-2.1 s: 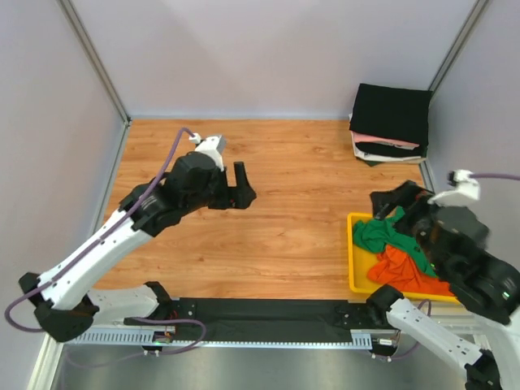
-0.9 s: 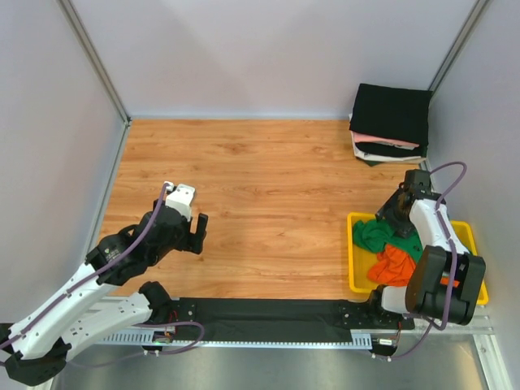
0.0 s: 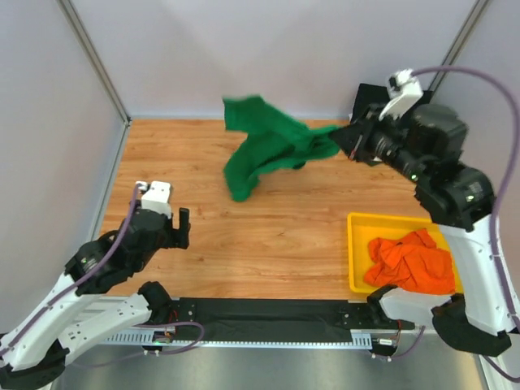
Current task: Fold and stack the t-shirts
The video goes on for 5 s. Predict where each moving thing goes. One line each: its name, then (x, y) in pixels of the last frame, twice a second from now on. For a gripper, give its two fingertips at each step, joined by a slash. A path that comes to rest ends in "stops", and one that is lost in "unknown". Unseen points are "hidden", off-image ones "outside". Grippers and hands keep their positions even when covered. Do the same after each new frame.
green t-shirt: (271, 145) (237, 203) (237, 203) (235, 199) (229, 188) (223, 178) (216, 181) (230, 197) (237, 201) stops
robot's left gripper: (161, 218)/(190, 223) (152, 227)/(181, 227) (158, 207)/(182, 196) (152, 181)/(168, 168) (162, 176)/(170, 169) (157, 142)/(157, 142) (101, 109)/(101, 109) (170, 184)/(188, 177) (143, 207)/(160, 194) (176, 247)/(190, 238) (182, 241)/(189, 235)
robot's right gripper: (330, 130)/(330, 130) (318, 213)/(343, 220) (255, 195)/(279, 196) (249, 195)/(268, 193) (261, 202)/(261, 202) (279, 167)/(279, 167) (335, 145)/(335, 145) (314, 182)/(314, 182) (314, 196)/(314, 196) stops

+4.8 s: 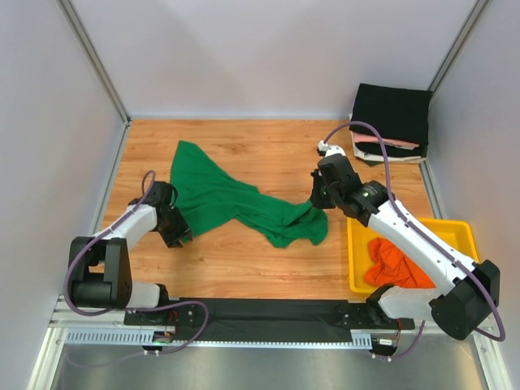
green t-shirt: (237, 202) (238, 201) (266, 209) (253, 226) (249, 227) (245, 225) (241, 224) (240, 205) (244, 194) stops
robot's left gripper: (182, 245)/(191, 239) (183, 231)/(183, 231) (125, 171)/(125, 171) (74, 167)/(74, 167) (134, 134)/(136, 133) (146, 168)/(162, 160) (159, 200)/(170, 193) (164, 171)/(173, 165) (157, 161)/(169, 153) (146, 220)/(152, 212) (151, 224)/(154, 218)
robot's right gripper: (312, 199)/(312, 199) (314, 198)/(314, 198) (346, 181)/(346, 181) (409, 164)/(409, 164) (302, 94)/(305, 93) (281, 143)/(299, 143) (271, 165)/(288, 167) (288, 146)/(302, 153) (291, 139)/(305, 147) (287, 180)/(303, 186) (284, 207)/(297, 211)

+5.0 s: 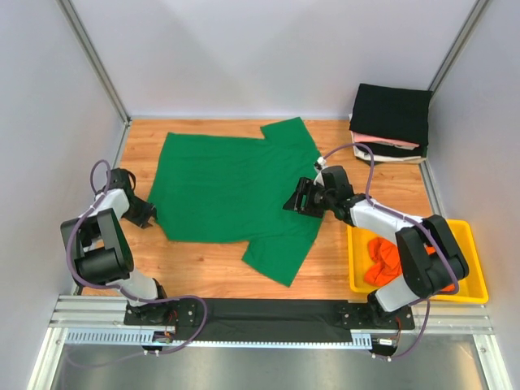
robot's left gripper: (151, 224)/(154, 218) (151, 224)/(153, 221) (150, 227)/(152, 224) (151, 225)/(153, 221) (151, 225)/(153, 221) (152, 223)/(154, 220) (154, 222)/(157, 219) (156, 224)/(158, 221) (156, 221)/(159, 215) (162, 211)/(162, 211) (153, 215)/(153, 215)

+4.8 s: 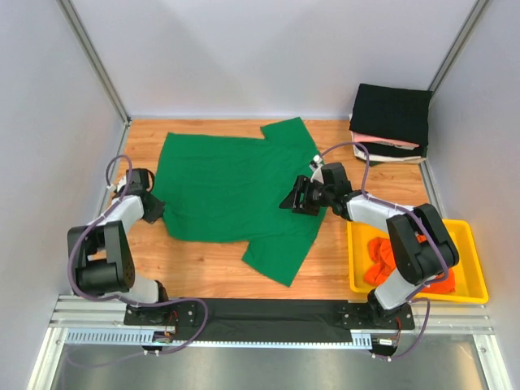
green t-shirt: (244, 194) (242, 196) (243, 197) (244, 197) (242, 190) (244, 180) (246, 176) stops
robot's left gripper: (159, 215)/(159, 215) (140, 233)/(140, 233) (146, 244)/(146, 244) (145, 241)/(145, 241) (145, 239)/(145, 239) (137, 211)/(137, 211) (147, 193)/(147, 193) (147, 174)/(149, 173) (139, 195)/(152, 184) (151, 216)/(163, 202) (157, 212)/(160, 207)
robot's right gripper: (280, 205)/(291, 209) (280, 207)/(292, 211) (291, 251)/(309, 252) (286, 279)/(299, 279) (297, 266)/(297, 266) (308, 200)/(308, 200) (308, 169)/(308, 169) (304, 152)/(316, 154) (316, 190)/(331, 196) (310, 206)/(324, 212) (316, 207)/(317, 207)

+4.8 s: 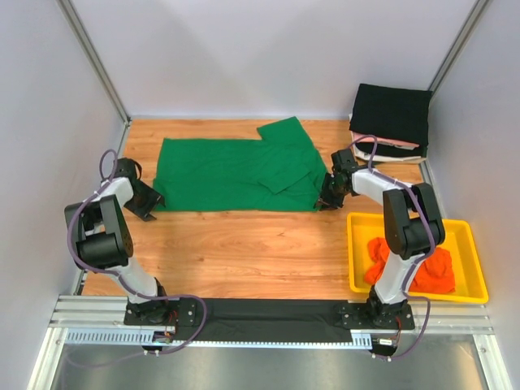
green t-shirt: (245, 172) (244, 170) (246, 176) (250, 196) (252, 204) stops
robot's left gripper: (155, 217)/(163, 206) (152, 185)/(152, 185) (151, 226)/(151, 226) (137, 228)/(146, 212) (151, 219)/(164, 210) (159, 220)/(171, 212) (157, 219)/(169, 211) (152, 169)/(161, 163) (163, 166)/(172, 162) (169, 166)/(174, 163) (175, 165)/(175, 165)
robot's right gripper: (315, 207)/(319, 208) (315, 187)/(316, 187) (327, 231)/(328, 231) (327, 219)/(343, 227) (303, 136)/(319, 140) (293, 140)/(312, 145) (293, 140)/(299, 141) (291, 143)/(291, 143) (287, 147)/(287, 147) stops

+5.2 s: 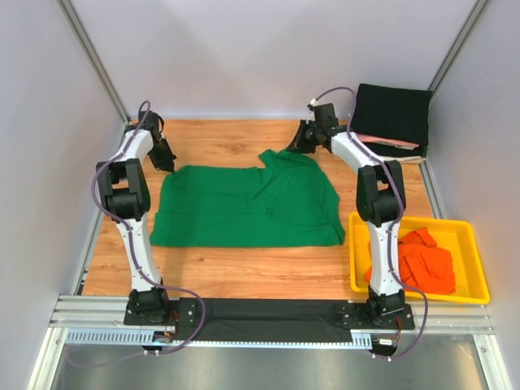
green t-shirt: (251, 205) (249, 209) (248, 216) (248, 217) (249, 218) (242, 216) (242, 211) (253, 203) (257, 197) stops
robot's left gripper: (174, 170)/(174, 170) (166, 175)/(166, 175) (163, 184)/(163, 184) (157, 191)/(158, 191) (148, 191)/(164, 185) (189, 214)/(199, 211) (204, 231)/(213, 227) (252, 259)/(262, 255) (236, 241)/(248, 239) (213, 251)/(225, 249) (210, 271)/(222, 270)
robot's right gripper: (288, 150)/(288, 150) (296, 166)/(296, 166) (313, 185)/(313, 185) (324, 208)/(325, 209) (315, 200)/(332, 208) (285, 201)/(301, 208) (263, 155)/(275, 162) (244, 140)/(255, 147) (247, 132)/(260, 142) (266, 182)/(290, 188) (286, 272)/(308, 276)

